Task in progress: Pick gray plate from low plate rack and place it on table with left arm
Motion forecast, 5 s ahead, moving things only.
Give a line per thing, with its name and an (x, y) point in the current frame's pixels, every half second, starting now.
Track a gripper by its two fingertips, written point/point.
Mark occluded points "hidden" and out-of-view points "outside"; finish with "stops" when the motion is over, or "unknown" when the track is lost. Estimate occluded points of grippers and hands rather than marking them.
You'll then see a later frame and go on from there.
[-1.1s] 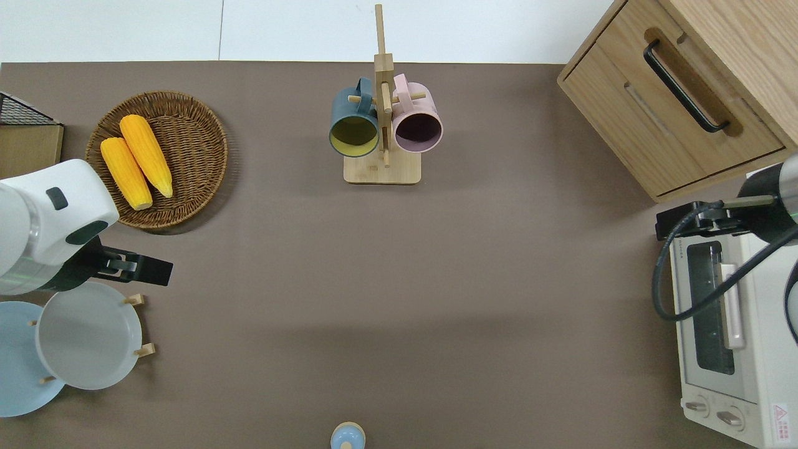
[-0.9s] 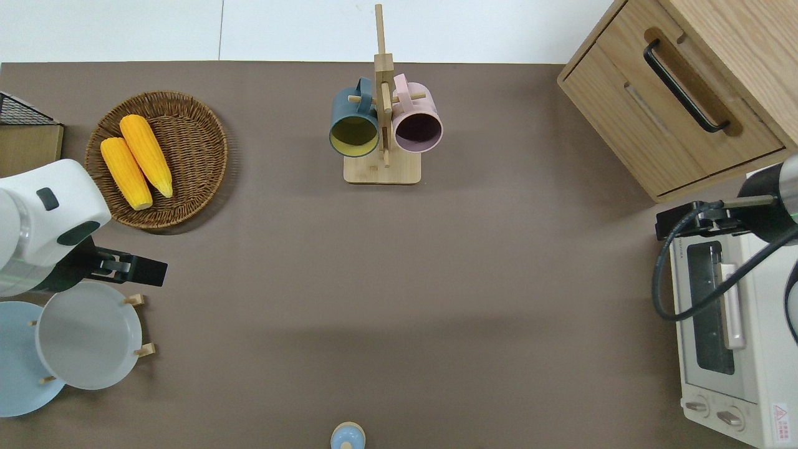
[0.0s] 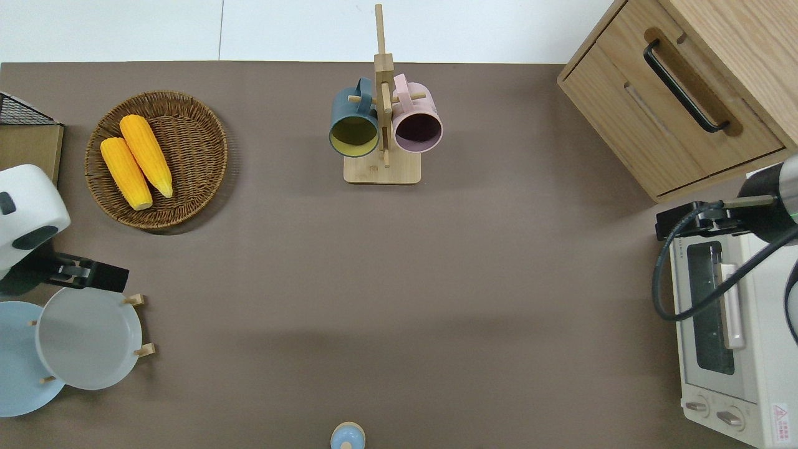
gray plate: (88, 335) (88, 335) (88, 335) (88, 335) (88, 335) (88, 335) (88, 336) (88, 336) (85, 339) (75, 347) (93, 343)
left gripper: (128, 272)/(123, 291) (91, 275)/(86, 294) (45, 284)/(41, 302) (50, 292)/(46, 308) (55, 301)/(51, 314) (75, 311)/(71, 324) (84, 318)/(80, 331) (76, 317)/(72, 331) (68, 319)/(64, 333) (59, 326)/(55, 341) (72, 321)/(69, 335)

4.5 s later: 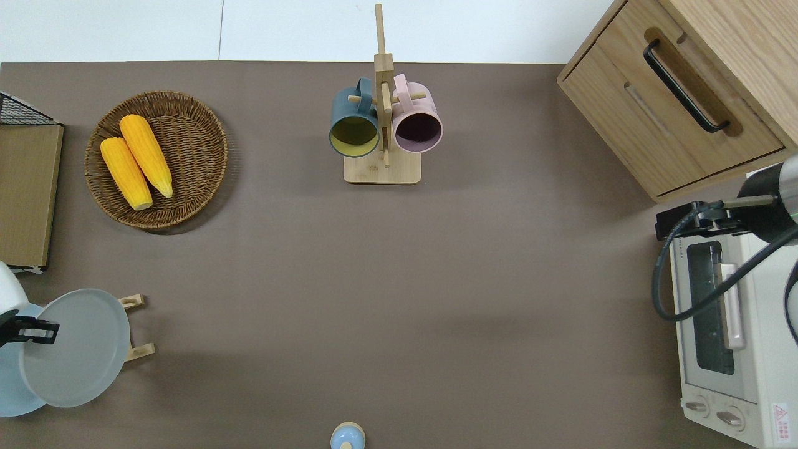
gray plate: (75, 348) (94, 342) (113, 337) (159, 333) (212, 333) (234, 336) stops
left gripper: (59, 327)/(55, 342) (73, 321)/(70, 334) (88, 315)/(86, 327) (133, 311)/(132, 322) (189, 310)/(187, 320) (214, 314)/(212, 323) (214, 314)/(213, 324) (220, 312)/(218, 322) (196, 302)/(193, 313) (179, 289)/(176, 303) (164, 277)/(160, 292)

